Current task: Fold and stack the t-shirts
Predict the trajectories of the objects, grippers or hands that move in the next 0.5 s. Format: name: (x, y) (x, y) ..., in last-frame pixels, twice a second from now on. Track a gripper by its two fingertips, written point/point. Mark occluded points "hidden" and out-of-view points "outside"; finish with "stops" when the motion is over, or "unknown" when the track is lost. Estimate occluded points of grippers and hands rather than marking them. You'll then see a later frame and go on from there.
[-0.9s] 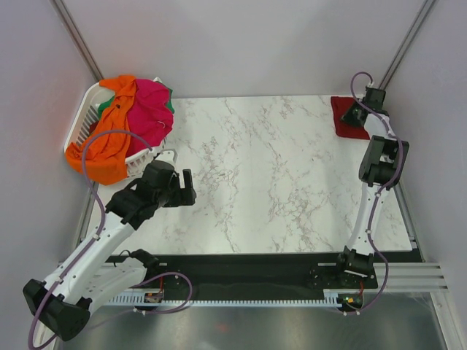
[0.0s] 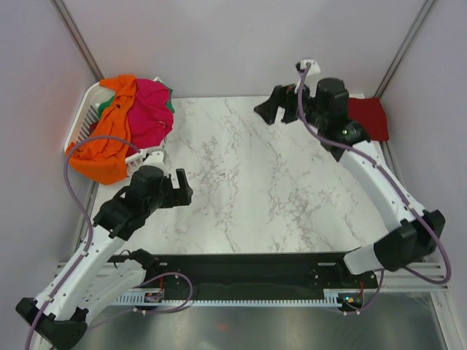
robot's left gripper: (166, 192)/(191, 191) (138, 178)/(165, 172)
robot's right gripper: (257, 108)/(278, 102) (261, 172)/(280, 167)

